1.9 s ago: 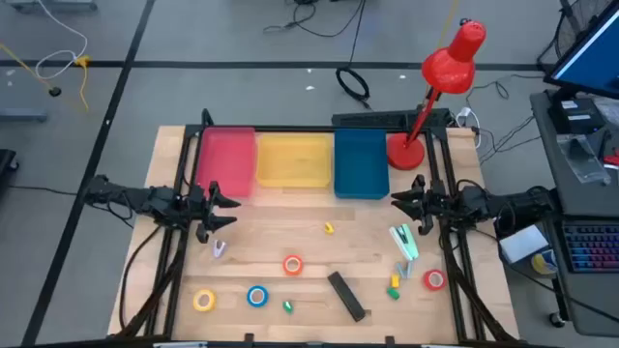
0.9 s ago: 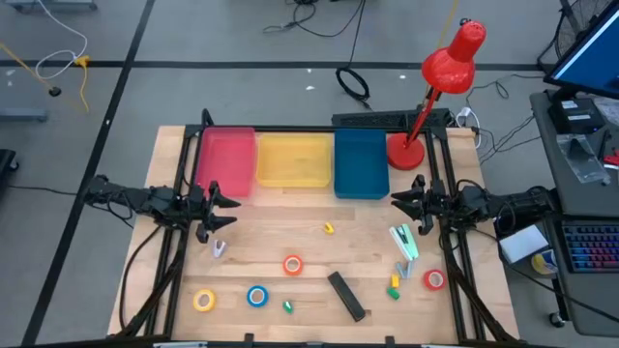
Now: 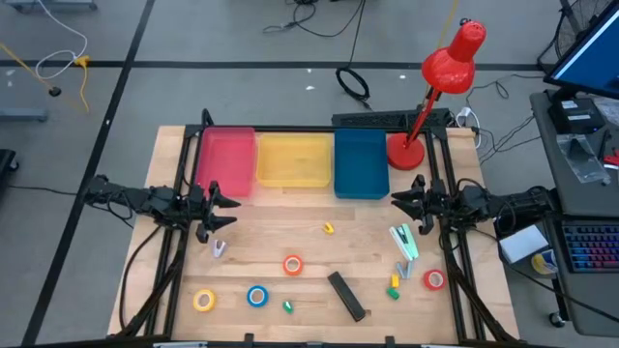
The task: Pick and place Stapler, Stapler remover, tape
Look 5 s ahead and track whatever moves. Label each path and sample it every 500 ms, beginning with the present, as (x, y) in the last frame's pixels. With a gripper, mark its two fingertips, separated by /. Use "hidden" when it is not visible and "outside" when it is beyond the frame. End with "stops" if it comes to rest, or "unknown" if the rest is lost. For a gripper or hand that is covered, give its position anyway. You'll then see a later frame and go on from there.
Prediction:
robot's left gripper: (241, 206)/(238, 220) (241, 206)/(238, 220) (228, 193)/(218, 202) (232, 202)/(223, 211) (235, 204)/(226, 213) (235, 201)/(227, 210) stops
robot's right gripper: (392, 201)/(392, 196) (394, 195)/(392, 193) (395, 194)/(393, 192) (396, 194)/(394, 192) (392, 207)/(390, 204) (416, 220)/(419, 217) (423, 234)/(429, 227) (411, 240)/(420, 228) (402, 251)/(413, 241) (407, 254)/(418, 246) (407, 249)/(414, 245)

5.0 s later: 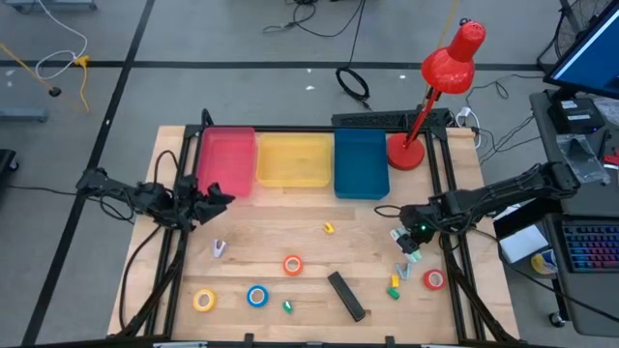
mint green stapler: (406, 245) (383, 224) (350, 199) (333, 197) (316, 195) (315, 192) (318, 184) stops
robot's left gripper: (235, 199)/(227, 208) (233, 185)/(226, 190) (244, 190)/(237, 191) (268, 197)/(263, 197) (293, 200)/(291, 198) (297, 200)/(295, 199) (292, 190)/(296, 200) (307, 188)/(315, 200) (305, 174)/(316, 185) (306, 178)/(316, 189) (302, 181)/(311, 193)
robot's right gripper: (407, 249)/(414, 245) (380, 227)/(385, 221) (347, 205)/(350, 194) (321, 189)/(322, 181) (316, 190)/(316, 185) (319, 190)/(318, 185) (323, 181)/(322, 176) stops

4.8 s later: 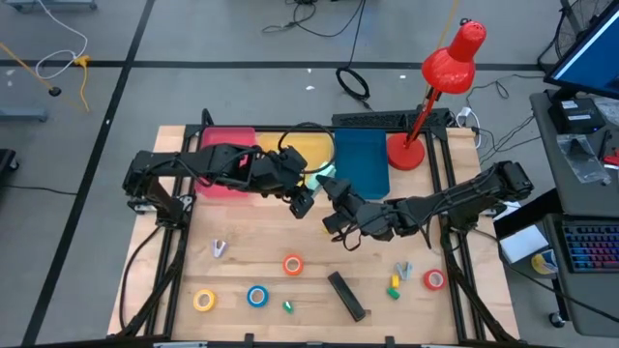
mint green stapler: (318, 182) (315, 182) (314, 182) (314, 182) (314, 183) (294, 173) (281, 167) hidden (224, 145) (221, 141) (223, 146)
robot's left gripper: (302, 178)/(312, 190) (302, 184)/(311, 196) (302, 183)/(311, 195) (303, 188)/(311, 200) (303, 190)/(308, 197) (290, 191)/(295, 198) (258, 168)/(266, 173) (224, 156)/(233, 158) (222, 155)/(230, 155) stops
robot's right gripper: (321, 182)/(319, 177) (319, 182)/(316, 178) (318, 180)/(315, 176) (316, 183)/(313, 180) (317, 183)/(313, 179) (322, 177)/(319, 170) (337, 164)/(337, 154) (338, 158)/(340, 148) (335, 156)/(342, 144) (325, 191)/(332, 175) (340, 213)/(343, 197)

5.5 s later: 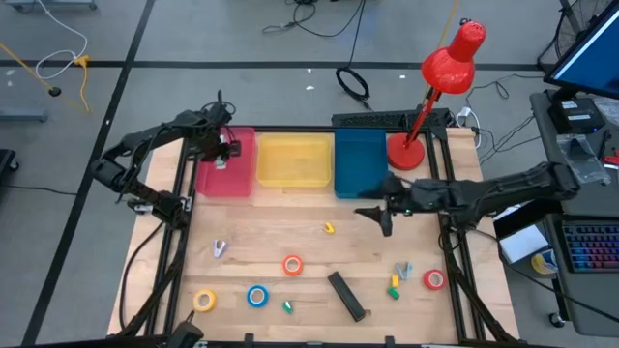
robot's left gripper: (216, 163)/(223, 162) (212, 171)/(219, 170) (208, 169)/(224, 167) (210, 158)/(229, 157) (226, 168)/(241, 172) (251, 178)/(260, 189) (254, 196)/(258, 211) (244, 212)/(240, 228) (238, 220)/(230, 238) stops
robot's right gripper: (355, 209)/(358, 195) (361, 206)/(362, 193) (361, 206)/(362, 193) (361, 207)/(363, 194) (361, 208)/(363, 195) (362, 211)/(363, 198) (368, 233)/(364, 220) (353, 254)/(352, 239) (348, 291)/(356, 278) (355, 299)/(366, 289) (356, 299)/(366, 288)

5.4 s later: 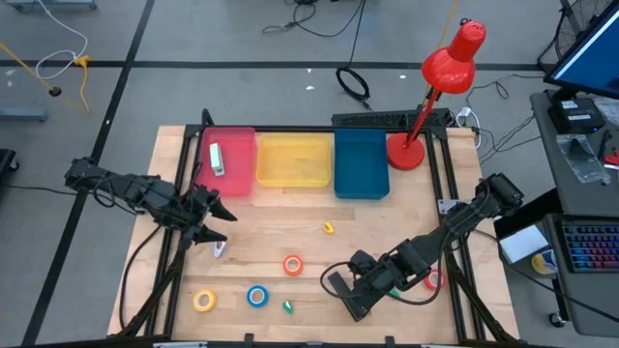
black stapler: (346, 296) (346, 296) (346, 296) (346, 296) (346, 296) (346, 296) (347, 296) (347, 297) (349, 292) (344, 281) (322, 254)
robot's right gripper: (356, 299)/(366, 288) (353, 295)/(364, 284) (344, 299)/(360, 286) (346, 309)/(362, 295) (345, 313)/(361, 299) (347, 314)/(363, 300) (351, 311)/(368, 298) (354, 309)/(365, 300) (356, 306)/(362, 302) (349, 295)/(354, 291) (325, 270)/(331, 266)

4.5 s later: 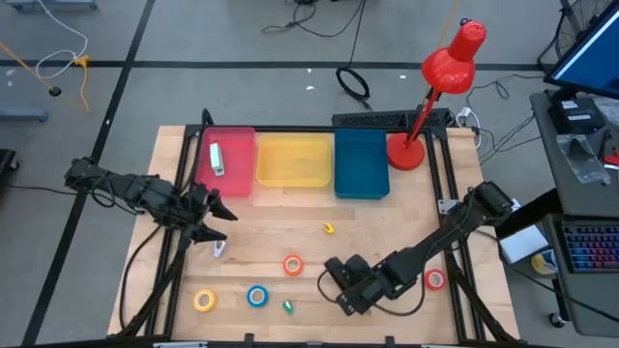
black stapler: (344, 281) (322, 254) (310, 235) (304, 221) (299, 208) (306, 216) (306, 221) (306, 221) (305, 224) (304, 227) (297, 226)
robot's left gripper: (238, 221)/(229, 239) (245, 215)/(237, 232) (266, 213)/(262, 229) (267, 193)/(269, 207) (267, 185)/(269, 205) (279, 192)/(285, 216) (292, 206)/(294, 230) (300, 207)/(302, 229) (301, 215)/(301, 230) (297, 223)/(297, 231) (277, 214)/(278, 223)
robot's right gripper: (349, 295)/(354, 291) (325, 270)/(331, 266) (302, 229)/(307, 225) (293, 215)/(297, 209) (304, 220)/(307, 213) (313, 225)/(315, 218) (316, 230)/(317, 222) (314, 231)/(315, 224) (313, 232)/(314, 225) (313, 237)/(314, 228) (314, 243)/(316, 227)

